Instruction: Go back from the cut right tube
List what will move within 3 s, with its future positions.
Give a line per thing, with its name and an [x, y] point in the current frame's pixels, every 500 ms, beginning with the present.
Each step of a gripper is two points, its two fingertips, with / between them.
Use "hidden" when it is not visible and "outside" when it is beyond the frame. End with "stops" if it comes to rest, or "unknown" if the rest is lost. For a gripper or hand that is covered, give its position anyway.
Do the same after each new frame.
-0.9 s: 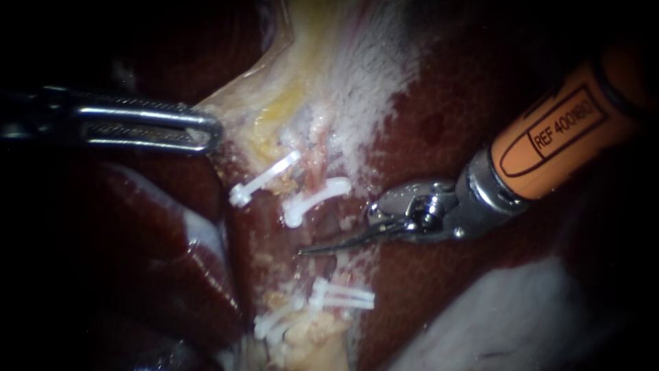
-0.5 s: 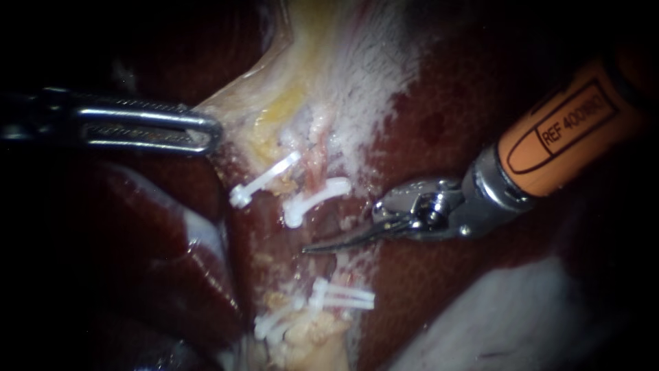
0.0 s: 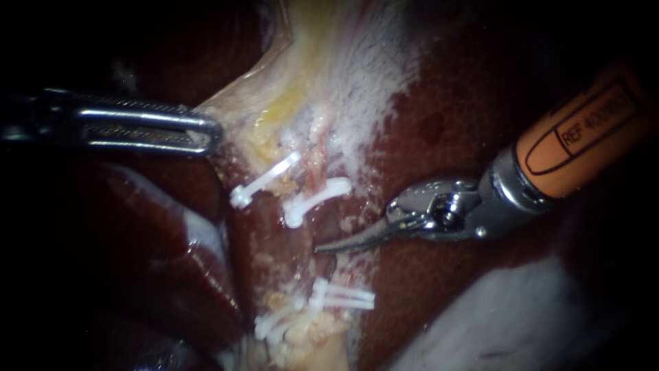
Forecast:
yellowish gallbladder: [299, 91] [299, 91] [299, 91] [300, 91] [304, 92] [309, 94] [314, 95]
white surgical clip: [264, 179] [264, 179] [264, 180] [265, 180] [279, 185] [300, 191] [318, 194]
white surgical clip: [314, 200] [314, 200] [315, 199] [317, 199] [327, 198] [336, 196] [341, 196]
left gripper: [219, 138]/[213, 125] [219, 139]/[213, 126] [220, 139]/[214, 126] [220, 139]/[214, 126] [234, 144]/[228, 132] [256, 157]/[249, 145] [276, 172]/[270, 161]
right gripper: [315, 248]/[316, 251] [321, 244]/[330, 263] [358, 220]/[374, 255] [403, 191]/[425, 242] [410, 182]/[433, 238] [415, 176]/[438, 236] [415, 176]/[438, 236]

